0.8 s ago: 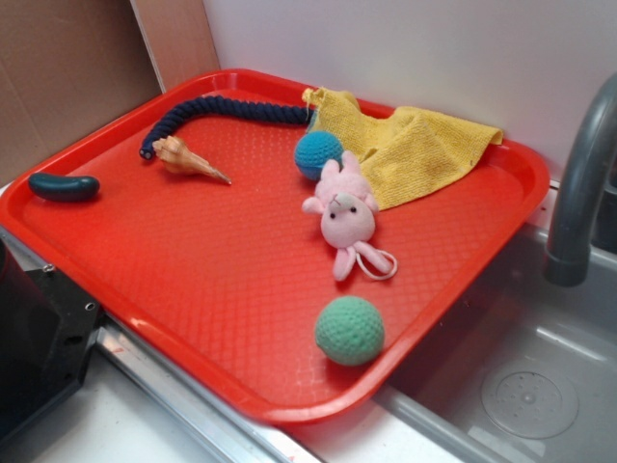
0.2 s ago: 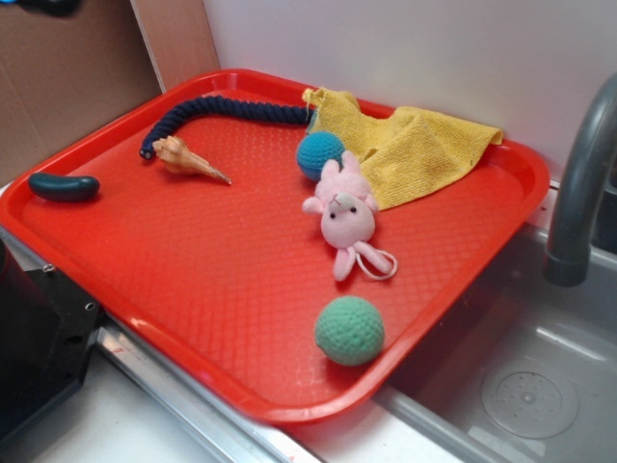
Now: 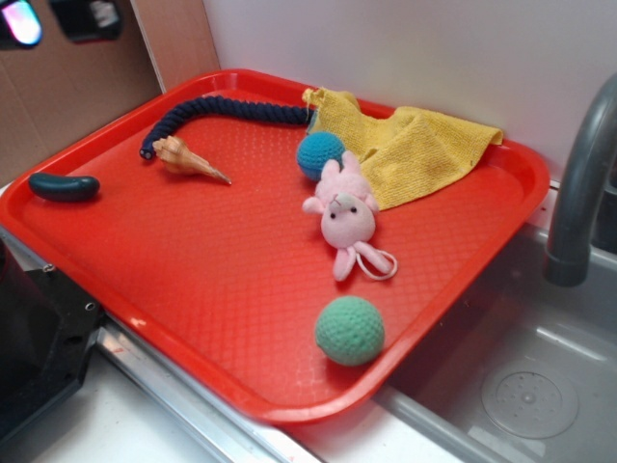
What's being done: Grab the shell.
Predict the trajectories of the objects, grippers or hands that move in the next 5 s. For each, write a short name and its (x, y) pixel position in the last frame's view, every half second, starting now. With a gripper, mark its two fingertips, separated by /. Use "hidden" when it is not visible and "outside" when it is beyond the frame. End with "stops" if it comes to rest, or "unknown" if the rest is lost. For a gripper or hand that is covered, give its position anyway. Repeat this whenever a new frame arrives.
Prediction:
orange conch shell: (186, 160) (186, 160) (189, 155) (198, 142) (199, 137) stops
dark blue rope: (218, 106) (218, 106) (221, 103) (230, 96) (231, 96) (231, 96) (231, 96) (231, 96) (231, 96) (233, 94) (237, 89)
robot's right gripper: (57, 59)/(120, 53) (130, 115)/(200, 90) (121, 175)/(189, 158) (141, 177)/(207, 164) (148, 166)/(215, 158) (141, 109)/(212, 97) (163, 121)/(228, 113) (162, 120)/(227, 112) (151, 134)/(214, 128) (173, 148)/(233, 140) (186, 142)/(237, 138)

